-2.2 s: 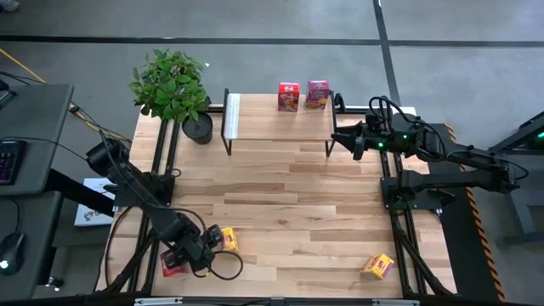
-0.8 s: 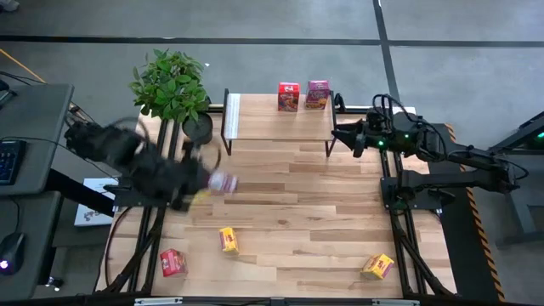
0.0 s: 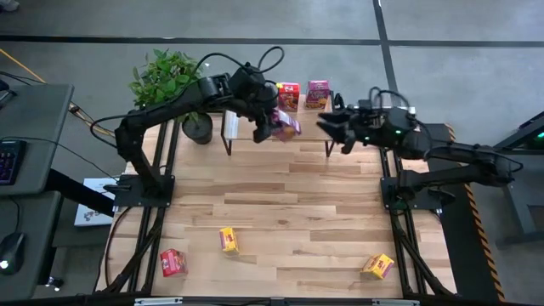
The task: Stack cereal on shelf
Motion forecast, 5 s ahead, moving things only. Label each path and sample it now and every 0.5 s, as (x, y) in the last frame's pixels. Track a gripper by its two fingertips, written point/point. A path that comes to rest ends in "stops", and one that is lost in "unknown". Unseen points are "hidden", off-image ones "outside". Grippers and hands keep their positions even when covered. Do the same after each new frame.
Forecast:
purple cereal box: (285, 125) (287, 138) (292, 138) (297, 139) (298, 139) (317, 133) (320, 124) (319, 116) (315, 112) (308, 113) (303, 118)
robot's left gripper: (280, 117)/(281, 126) (283, 129)/(284, 137) (291, 132)/(291, 141) (295, 128)/(295, 138) (295, 126)/(296, 140) (261, 96)/(263, 111) (253, 99)/(253, 111) (253, 99)/(253, 110) (254, 101)/(255, 112) stops
robot's right gripper: (316, 123)/(317, 115) (309, 152)/(308, 138) (301, 152)/(301, 136) (301, 152)/(301, 137) (301, 147)/(301, 141) (322, 143)/(323, 136) (319, 120)/(323, 115) (316, 119)/(320, 115) (315, 121)/(322, 115) (315, 124)/(320, 117) (313, 128)/(317, 122)

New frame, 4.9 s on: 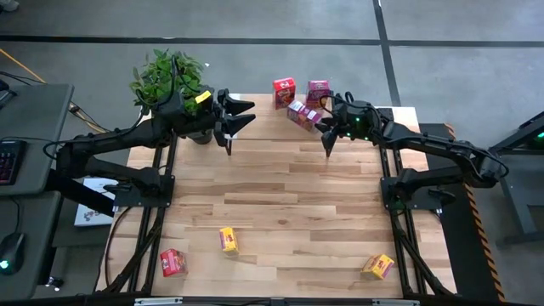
purple cereal box: (304, 116) (300, 124) (300, 117) (300, 110) (294, 114) (289, 122) (285, 131) (282, 141) (281, 147) (284, 150) (289, 146)
robot's left gripper: (255, 104)/(256, 114) (257, 111)/(256, 122) (253, 124)/(253, 135) (265, 120)/(266, 129) (284, 112)/(287, 124) (287, 120)/(286, 132) (280, 121)/(280, 127) (280, 142)/(280, 148) (283, 142)/(284, 149) stops
robot's right gripper: (314, 126)/(318, 121) (312, 132)/(315, 128) (316, 134)/(316, 131) (318, 126)/(318, 122) (309, 128)/(309, 124) (306, 140)/(305, 136) (313, 144)/(311, 134) (300, 149)/(300, 136) (292, 150)/(292, 136) (285, 151)/(285, 139) (289, 147)/(289, 142)

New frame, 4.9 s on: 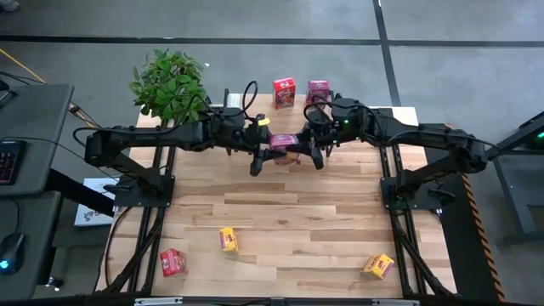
purple cereal box: (286, 150) (305, 130) (316, 118) (317, 115) stops
robot's left gripper: (285, 144)/(285, 153) (263, 131)/(264, 141) (265, 113)/(265, 125) (265, 114)/(264, 125) (264, 111)/(265, 121) stops
robot's right gripper: (287, 148)/(287, 142) (315, 134)/(316, 128) (319, 118)/(320, 114) (317, 111)/(318, 107) (316, 113)/(318, 105) (325, 109)/(327, 101) (332, 107)/(335, 98) (319, 97)/(319, 96) (314, 98)/(314, 98) (318, 102)/(318, 102) (326, 97)/(326, 97)

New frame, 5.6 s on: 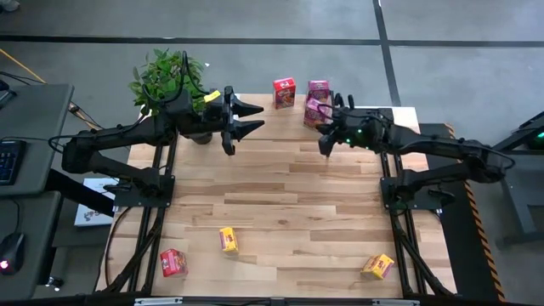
robot's left gripper: (264, 108)/(265, 120) (264, 109)/(265, 120) (261, 98)/(264, 108) (279, 118)/(279, 118) (278, 102)/(278, 102) (275, 96)/(275, 96) (277, 103)/(277, 103) (261, 167)/(261, 169) (200, 232)/(186, 243) (167, 263)/(149, 272) (177, 256)/(162, 264)
robot's right gripper: (315, 126)/(315, 126) (322, 119)/(322, 119) (325, 122)/(325, 122) (334, 118)/(334, 118) (335, 119)/(335, 119) (335, 119)/(335, 119) (333, 120)/(333, 120) (333, 121)/(333, 121) (332, 122)/(332, 122) (333, 123)/(333, 123) (333, 126)/(333, 126)

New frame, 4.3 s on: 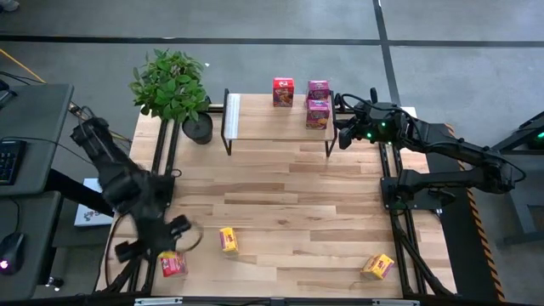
red cereal box: (173, 263) (173, 263) (173, 263) (173, 263) (173, 263) (173, 262) (187, 240) (224, 187) (260, 133) (278, 111) (285, 109)
robot's left gripper: (174, 255)/(156, 265) (175, 261)/(159, 268) (173, 258)/(157, 266) (176, 259)/(160, 267) (180, 258)/(165, 265) (179, 264)/(168, 270) (176, 263)/(170, 268) (226, 168)/(226, 176) (264, 108)/(266, 114) (282, 108)/(284, 113) (285, 102)/(286, 109)

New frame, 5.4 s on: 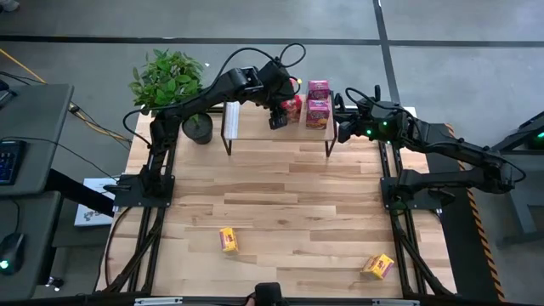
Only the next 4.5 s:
robot's left gripper: (284, 99)/(287, 112) (279, 89)/(283, 102) (296, 112)/(297, 113) (289, 122)/(289, 122) (283, 115)/(283, 115) (281, 125)/(281, 125) (251, 176)/(249, 183) (237, 217)/(221, 229) (237, 242)/(219, 249) (233, 241)/(215, 246)

